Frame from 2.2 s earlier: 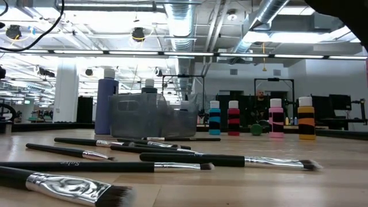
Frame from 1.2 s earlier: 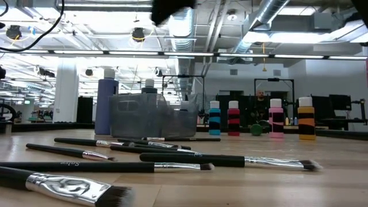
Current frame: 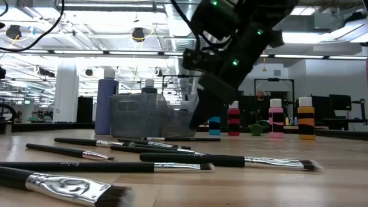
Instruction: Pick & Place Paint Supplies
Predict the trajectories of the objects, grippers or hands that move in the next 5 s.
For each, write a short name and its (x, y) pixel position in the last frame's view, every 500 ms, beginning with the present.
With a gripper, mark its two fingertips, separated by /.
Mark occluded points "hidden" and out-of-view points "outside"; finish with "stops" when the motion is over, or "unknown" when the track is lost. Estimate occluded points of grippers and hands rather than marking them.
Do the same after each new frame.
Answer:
thin black brush with silver ferrule: (181, 139) (180, 141) (180, 143) (174, 144) stops
robot's right gripper: (190, 127)/(190, 127) (197, 139)/(197, 139) (211, 148)/(211, 148) (197, 101)/(197, 101) (259, 64)/(259, 80) (310, 145)/(295, 146) (308, 186)/(300, 180) (309, 161)/(309, 161) outside outside outside

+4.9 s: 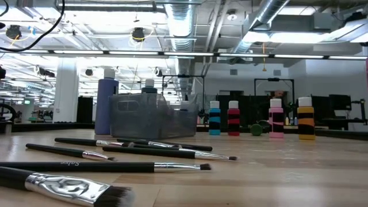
robot's right gripper: outside outside outside outside outside outside outside outside (106, 95)/(189, 144) (110, 149)/(155, 155) (93, 144)/(141, 148)

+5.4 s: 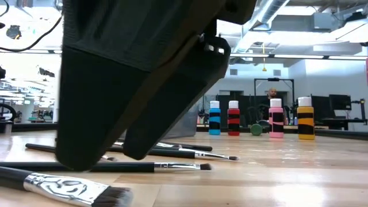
wide flat black brush: (62, 187) (64, 186) (66, 185) (72, 179) (92, 170) hidden hidden hidden hidden hidden hidden
black brush with white logo: (105, 167) (105, 167) (105, 167) (105, 167) (105, 167) (114, 167) stops
robot's right gripper: (83, 153)/(129, 149) outside/(141, 185) outside outside (169, 171)/(169, 171) outside outside outside outside outside outside

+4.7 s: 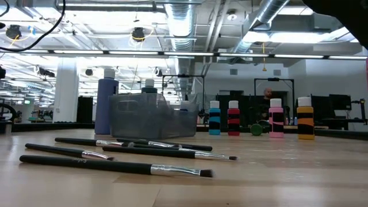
black brush with white logo: (116, 166) (116, 166) (116, 166) (116, 166) (116, 166) (116, 166) (116, 166) (115, 166) (114, 164) (105, 121) (72, 6)
robot's right gripper: outside outside outside outside outside (210, 6)/(212, 40) (198, 125)/(204, 131) (204, 192)/(209, 180) (218, 200)/(218, 194) (239, 189)/(239, 189) outside

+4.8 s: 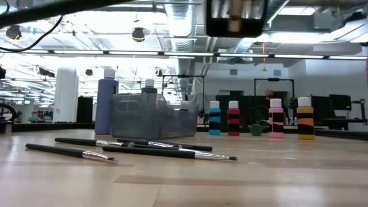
robot's right gripper: outside outside outside outside outside outside outside outside outside outside/(169, 10) (223, 62)/(227, 79)

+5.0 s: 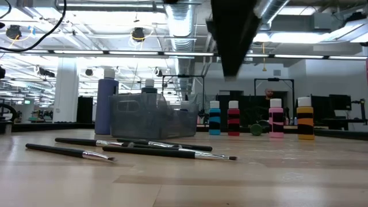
black brush with tapered tip: (71, 152) (71, 152) (71, 152) (72, 152) (17, 157) (41, 155) (67, 153) (76, 152) (85, 151) (83, 152) (82, 152)
robot's right gripper: (223, 62)/(227, 79) (235, 162)/(237, 156) (239, 174)/(241, 171) (246, 158)/(246, 158) outside outside outside outside outside outside outside

